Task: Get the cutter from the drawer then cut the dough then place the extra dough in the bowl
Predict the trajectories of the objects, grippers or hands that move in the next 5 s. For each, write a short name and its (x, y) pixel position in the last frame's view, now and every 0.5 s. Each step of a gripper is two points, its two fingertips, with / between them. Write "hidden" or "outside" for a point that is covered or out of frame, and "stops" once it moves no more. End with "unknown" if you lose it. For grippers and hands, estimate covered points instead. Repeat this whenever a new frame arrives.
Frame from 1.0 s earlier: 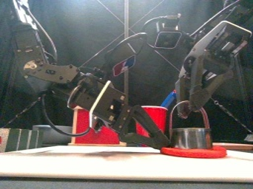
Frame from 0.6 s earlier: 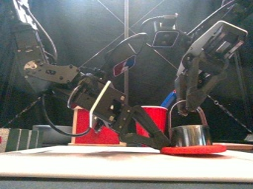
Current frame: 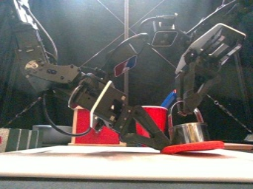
metal cutter with handle: (189, 127) (190, 90) (204, 123) (206, 134) stops
red dough: (193, 147) (194, 152) (189, 146) (187, 148) (185, 151) (185, 151) (185, 151) (185, 151) (185, 150) (169, 104) (141, 77)
left gripper: (168, 149)/(170, 146) (169, 148)/(171, 146) (164, 131)/(166, 128) (163, 123)/(167, 119) (167, 121)/(172, 117) (176, 137)/(181, 132) (173, 149)/(169, 146) (172, 150)/(167, 148) (171, 148)/(168, 147) (163, 89)/(165, 87) (137, 65)/(139, 63)
right gripper: (182, 114)/(187, 113) (189, 78)/(194, 77) (202, 111)/(206, 111) (200, 119)/(207, 117) (193, 111)/(201, 109) (185, 95)/(189, 96) (186, 96)/(189, 98) (188, 98)/(191, 100) (189, 100)/(193, 102) (191, 102)/(195, 104) (189, 101)/(192, 103)

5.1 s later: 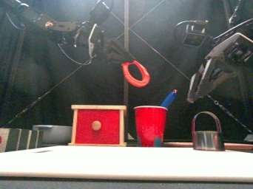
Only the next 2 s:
red dough: (136, 74) (91, 73) (57, 108) (57, 128) hidden
left gripper: (132, 63)/(134, 61) (89, 62)/(91, 60) (59, 96)/(62, 94) (65, 98)/(69, 93) (72, 82)/(75, 75)
right gripper: (188, 101)/(192, 103) (187, 101)/(191, 103) (189, 104)/(192, 105) (178, 93)/(182, 96) (164, 79)/(168, 82)

